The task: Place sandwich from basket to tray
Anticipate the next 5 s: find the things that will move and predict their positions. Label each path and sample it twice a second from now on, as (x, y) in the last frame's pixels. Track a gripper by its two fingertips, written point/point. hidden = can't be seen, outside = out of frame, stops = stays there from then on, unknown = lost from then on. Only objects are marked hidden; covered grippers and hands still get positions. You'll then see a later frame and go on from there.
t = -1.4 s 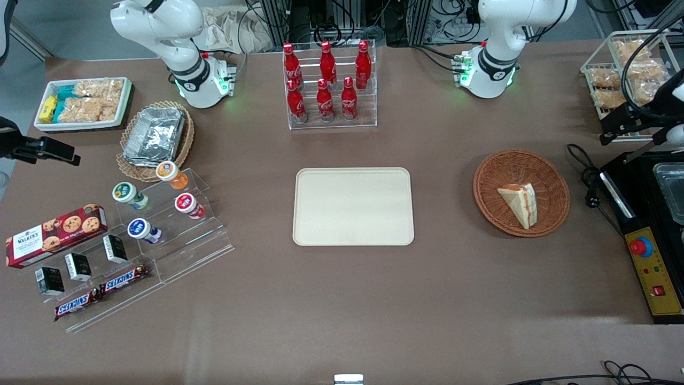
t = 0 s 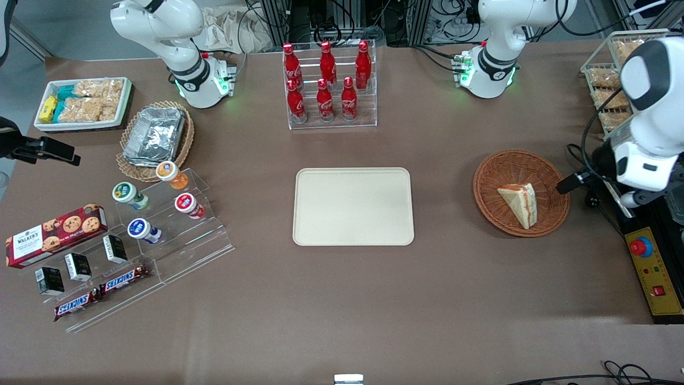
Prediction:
triangular wrapped sandwich: (519, 203) (519, 203) (519, 203) (520, 203) (523, 203) (526, 203) (549, 190) (571, 163) (497, 154) (442, 181) (404, 201)
gripper: (559, 191)/(588, 176) (532, 192)/(556, 175) (523, 197)/(545, 181) (517, 200)/(538, 184) (513, 198)/(532, 183) (518, 197)/(526, 191) (545, 183)/(551, 178) (574, 150)/(583, 146) (485, 135)/(496, 133) (417, 173)/(426, 172) (397, 188)/(405, 187)

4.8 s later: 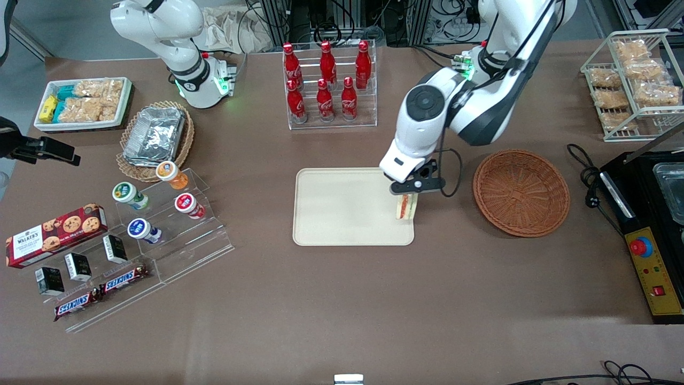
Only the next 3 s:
triangular wrapped sandwich: (405, 199) (401, 206) (396, 213) stops
gripper: (402, 182)/(411, 181) (394, 200)/(401, 199) (391, 205)/(400, 204) (379, 205)/(406, 203) (380, 210)/(411, 202) (432, 202)/(465, 183) (540, 163)/(577, 144)

